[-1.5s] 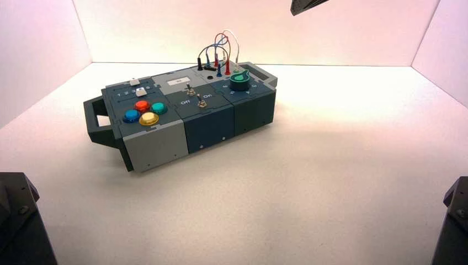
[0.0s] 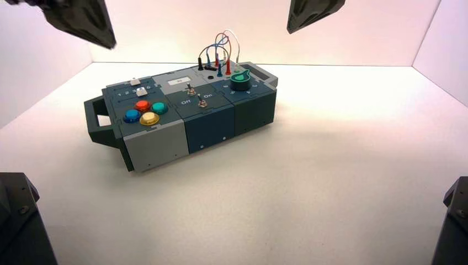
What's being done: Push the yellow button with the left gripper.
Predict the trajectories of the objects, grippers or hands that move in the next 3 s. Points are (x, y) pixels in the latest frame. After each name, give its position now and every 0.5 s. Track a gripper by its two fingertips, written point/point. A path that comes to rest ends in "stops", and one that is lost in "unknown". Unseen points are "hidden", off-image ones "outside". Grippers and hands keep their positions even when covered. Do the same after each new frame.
robot's left gripper: (102, 42)/(102, 42) (141, 64)/(142, 64) (142, 82)/(142, 82) (141, 102)/(142, 102) (144, 105)/(144, 105) (145, 113)/(145, 113) (145, 119)/(145, 119)

